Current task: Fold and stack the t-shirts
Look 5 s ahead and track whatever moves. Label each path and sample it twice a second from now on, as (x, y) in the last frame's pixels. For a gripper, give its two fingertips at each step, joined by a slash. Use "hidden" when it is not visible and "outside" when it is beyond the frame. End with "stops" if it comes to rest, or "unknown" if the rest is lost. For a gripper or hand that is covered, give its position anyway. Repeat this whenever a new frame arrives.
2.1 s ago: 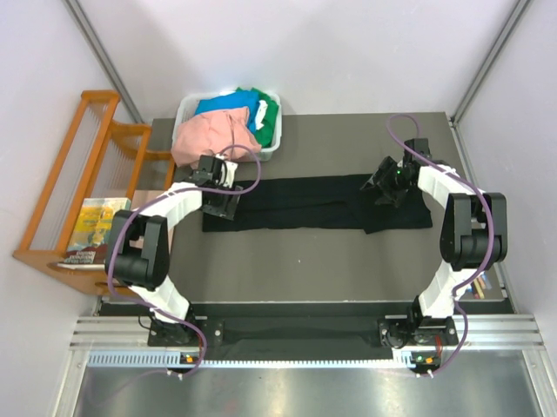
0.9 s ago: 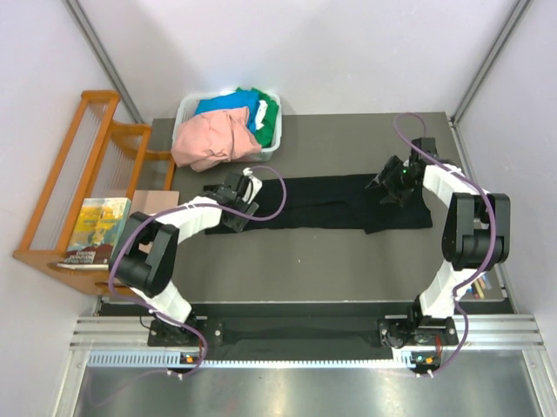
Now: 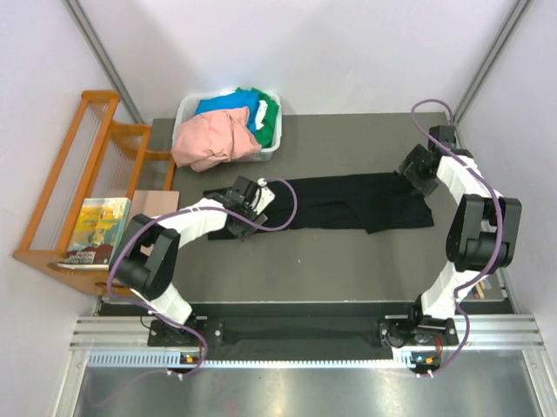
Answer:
black t-shirt: (323, 204) (326, 202) (328, 199) (328, 194) (328, 191) (328, 191) (328, 191) (329, 192) (331, 194) (334, 197) (337, 199)
robot's left gripper: (229, 221)/(244, 236) (230, 234)/(245, 250) (228, 237)/(242, 253) (219, 205)/(238, 220) (221, 211)/(238, 222) (215, 200)/(233, 209) (224, 212)/(224, 212) (227, 218)/(227, 218) (234, 231)/(235, 231) (236, 234)/(236, 235) (238, 241)/(238, 242)
robot's right gripper: (395, 178)/(412, 192) (385, 205)/(401, 217) (395, 174)/(410, 187) (387, 146)/(401, 160) (321, 148)/(341, 154) (320, 186)/(340, 190) (320, 194)/(340, 199) (321, 194)/(341, 198) (351, 185)/(369, 195) (373, 170)/(390, 182) (386, 158)/(399, 172)

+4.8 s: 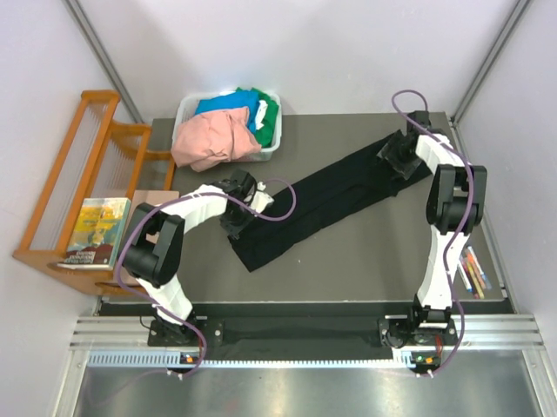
robot's left gripper: (236, 238)/(236, 239) (251, 245)/(251, 245) (261, 255)/(263, 258) (237, 235)/(250, 244) (206, 206)/(224, 211) (194, 208)/(213, 213) (194, 211)/(213, 215) (194, 212)/(213, 216) (196, 212)/(215, 217) stops
robot's right gripper: (378, 166)/(393, 178) (393, 151)/(405, 166) (368, 145)/(387, 160) (329, 181)/(354, 188) (280, 251)/(304, 246) (272, 272)/(295, 267) (263, 267)/(286, 262) (252, 259)/(274, 254) (236, 253)/(258, 247) (269, 277)/(291, 263) (350, 193)/(376, 199)

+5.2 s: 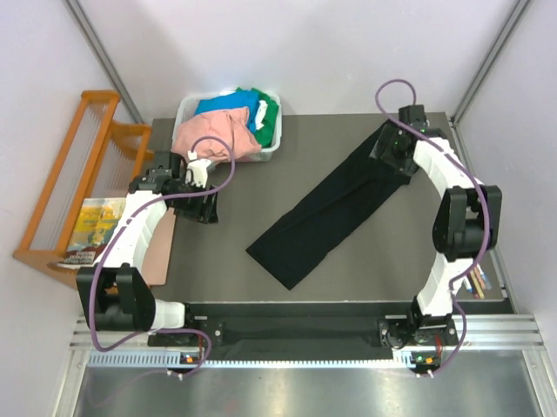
robot's left gripper: (199, 216)/(217, 221) (201, 220)/(218, 224) (202, 224)/(219, 228) (202, 226)/(220, 230) (203, 227)/(220, 231) (204, 229)/(221, 232) stops
robot's right gripper: (374, 161)/(396, 172) (399, 147)/(415, 159) (405, 142)/(418, 155) (412, 152)/(414, 154) (399, 139)/(418, 157) (342, 166)/(366, 177) (349, 164)/(373, 176) (348, 166)/(371, 178) (344, 174)/(367, 185) (341, 163)/(364, 173) (338, 159)/(360, 170)

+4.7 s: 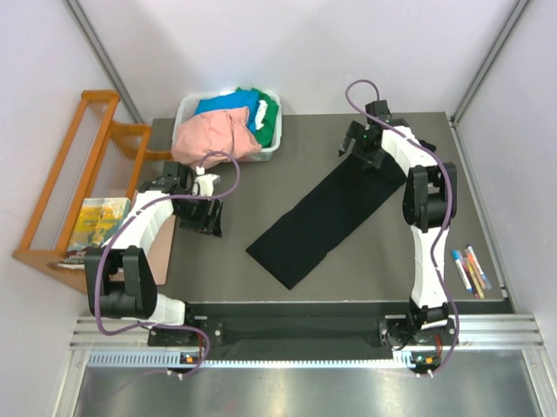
robot's left gripper: (204, 232)/(221, 236) (206, 232)/(222, 236) (205, 228)/(222, 232) (229, 227)/(244, 236) (242, 243)/(255, 250) (248, 245)/(261, 251) (253, 246)/(265, 254) (253, 246)/(264, 254) (251, 245)/(261, 252) (252, 243)/(259, 248) (254, 247)/(260, 252)
robot's right gripper: (339, 157)/(362, 167) (335, 156)/(357, 167) (341, 161)/(365, 172) (298, 245)/(327, 240) (283, 293)/(309, 283) (280, 286)/(300, 277) (285, 287)/(303, 278) (283, 282)/(297, 275) (287, 279)/(291, 277) stops

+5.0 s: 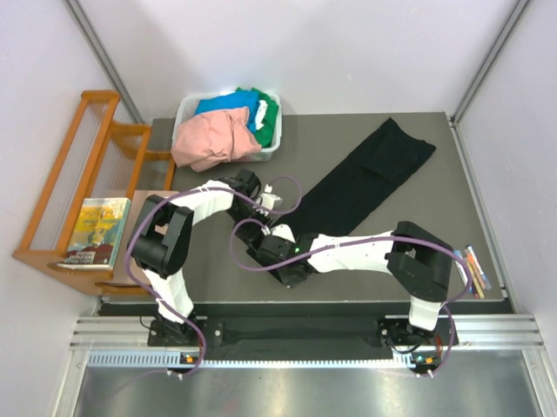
black t-shirt: (340, 204) (340, 204) (337, 207) (333, 211) (333, 210) (339, 203) (344, 197) (346, 195) (348, 193) stops
robot's left gripper: (254, 248)/(260, 252) (253, 255)/(254, 255) (248, 257)/(248, 258) (238, 265)/(239, 266) (257, 235)/(258, 236) (277, 206)/(277, 206) (281, 200)/(281, 200) (292, 185)/(293, 185) (302, 182)/(302, 182) (311, 179)/(312, 180) (319, 181)/(319, 182)
robot's right gripper: (291, 281)/(292, 280) (291, 281)/(292, 281) (292, 289)/(292, 288) (290, 302)/(291, 302) (300, 277)/(301, 277) (319, 251)/(320, 250) (326, 233)/(327, 233) (336, 218)/(337, 218) (349, 213)/(350, 213) (359, 210)/(360, 210) (366, 211)/(367, 211)

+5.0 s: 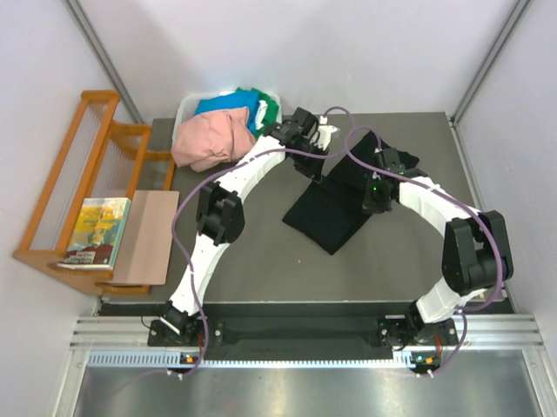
robot's left gripper: (318, 181)/(319, 181) (318, 193)/(324, 196) (300, 171)/(320, 182) (224, 139)/(248, 144) (231, 174)/(253, 180) (230, 177)/(252, 184) (246, 184)/(267, 194) (261, 209)/(280, 216) (258, 200)/(277, 209) (254, 196)/(274, 205) (253, 196)/(273, 205)
robot's right gripper: (366, 211)/(367, 211) (364, 214)/(365, 214) (363, 180)/(387, 186) (324, 190)/(339, 192) (309, 200)/(320, 202) (327, 175)/(338, 179) (342, 160)/(357, 165) (317, 232)/(328, 234) (300, 235)/(318, 244) (313, 209)/(333, 220) (337, 188)/(350, 204)

